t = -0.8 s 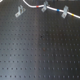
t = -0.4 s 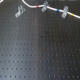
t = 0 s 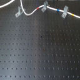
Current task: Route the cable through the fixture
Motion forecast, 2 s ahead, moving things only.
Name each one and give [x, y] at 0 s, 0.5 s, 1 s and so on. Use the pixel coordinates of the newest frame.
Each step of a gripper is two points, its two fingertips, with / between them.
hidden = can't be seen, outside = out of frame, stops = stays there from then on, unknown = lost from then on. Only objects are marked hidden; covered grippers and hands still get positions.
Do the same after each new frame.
white cable with colored bands: [35, 10] [36, 9] [36, 9] [36, 8] [36, 8]
robot gripper: outside outside [20, 4]/[21, 3] [19, 5]/[21, 4] [19, 6]/[20, 5]

